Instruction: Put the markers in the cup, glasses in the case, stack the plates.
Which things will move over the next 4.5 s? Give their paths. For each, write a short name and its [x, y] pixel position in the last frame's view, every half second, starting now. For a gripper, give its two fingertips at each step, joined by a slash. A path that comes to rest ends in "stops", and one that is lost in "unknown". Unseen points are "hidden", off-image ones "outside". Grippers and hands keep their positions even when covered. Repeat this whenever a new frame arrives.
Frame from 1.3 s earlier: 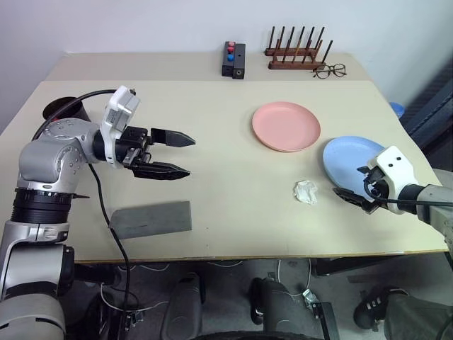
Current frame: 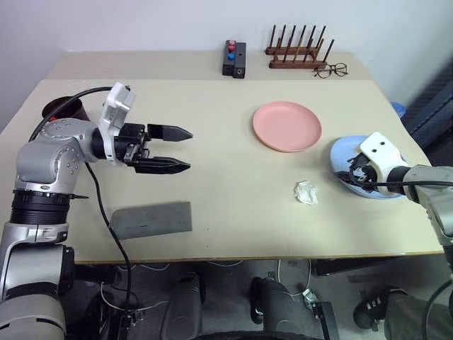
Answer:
blue plate: [369, 167] [370, 164] [371, 162] [371, 159] [314, 116] [282, 115] [285, 123] stops
crumpled white tissue: [306, 192] [306, 192] [306, 192] [306, 192] [301, 190] [299, 190] [299, 190] [302, 190] [302, 189] [301, 140]
left gripper: [193, 136]/[191, 166] [193, 133]/[191, 162] [192, 131]/[191, 159] [192, 128]/[191, 156] [193, 127]/[193, 154] [191, 127]/[192, 154] [190, 128]/[191, 154] [192, 130]/[193, 156] stops
right gripper: [333, 174]/[348, 161] [335, 180]/[350, 165] [339, 178]/[350, 167] [344, 176]/[350, 170] [295, 133]/[301, 129] [263, 135]/[271, 129] [260, 123]/[282, 99] [279, 173]/[299, 152] [294, 191]/[304, 180] [298, 141]/[302, 136]

